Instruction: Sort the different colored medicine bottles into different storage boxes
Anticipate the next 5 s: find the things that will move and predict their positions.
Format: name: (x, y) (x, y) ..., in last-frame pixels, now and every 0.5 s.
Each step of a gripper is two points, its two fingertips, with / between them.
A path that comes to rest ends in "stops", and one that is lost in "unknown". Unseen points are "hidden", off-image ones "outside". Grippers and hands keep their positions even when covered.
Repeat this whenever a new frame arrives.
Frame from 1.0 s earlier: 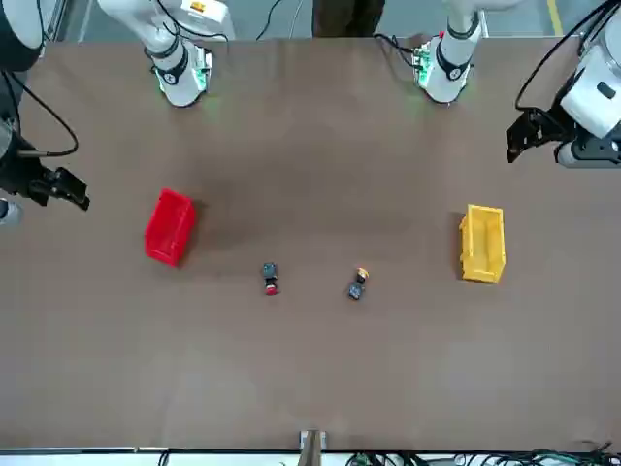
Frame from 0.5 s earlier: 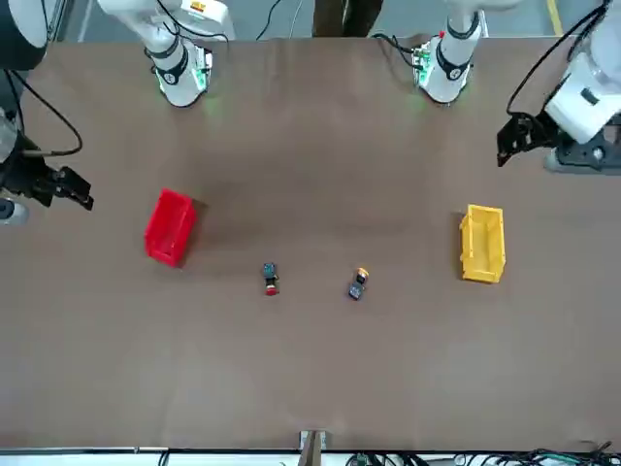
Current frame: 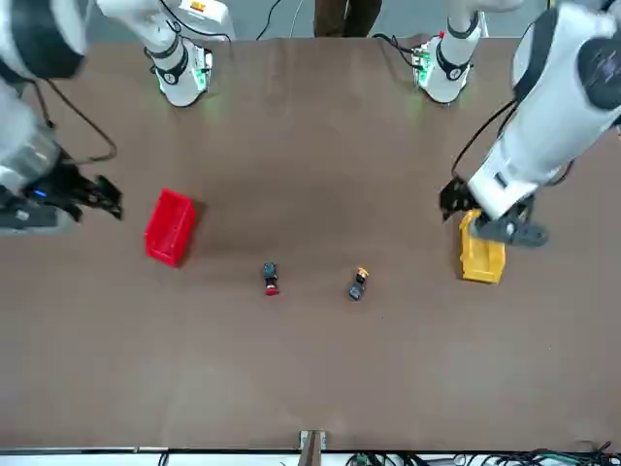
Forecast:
dark bottle with red cap: (271, 279) (271, 279) (271, 279) (272, 279) (273, 279) (269, 283) (197, 280) (151, 260) (154, 237) (167, 226) (173, 221)
dark bottle with yellow cap: (358, 283) (358, 283) (358, 283) hidden hidden hidden hidden hidden hidden (456, 248) (481, 243)
left gripper: (119, 219)/(122, 209) (211, 247)/(214, 236) (255, 271)/(257, 258) (279, 278)/(283, 265) (277, 280)/(285, 269) (267, 284)/(280, 276) (196, 282)/(209, 274) (153, 266)/(163, 255) (155, 246)/(162, 234) (160, 243)/(164, 231) (145, 253)/(148, 241)
right gripper: (444, 220)/(441, 210) (375, 247)/(370, 236) (362, 274)/(357, 262) (357, 285)/(348, 274) (355, 288)/(343, 279) (352, 291)/(340, 283) (352, 290)/(340, 282) (354, 290)/(342, 281) (367, 286)/(356, 278) (431, 267)/(420, 258) (479, 255)/(473, 243)

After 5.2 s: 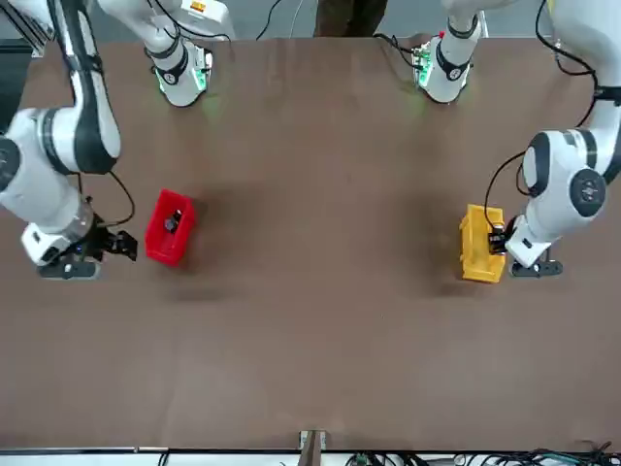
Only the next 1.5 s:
dark bottle with yellow cap: (497, 240) (486, 246) (484, 251) (484, 252)
left gripper: (134, 261)/(137, 249) (90, 245)/(94, 235) (79, 215)/(83, 206) (79, 205)/(82, 195)
right gripper: (495, 251)/(490, 238) (484, 254)/(480, 241) (500, 243)/(497, 231) (532, 215)/(528, 205)

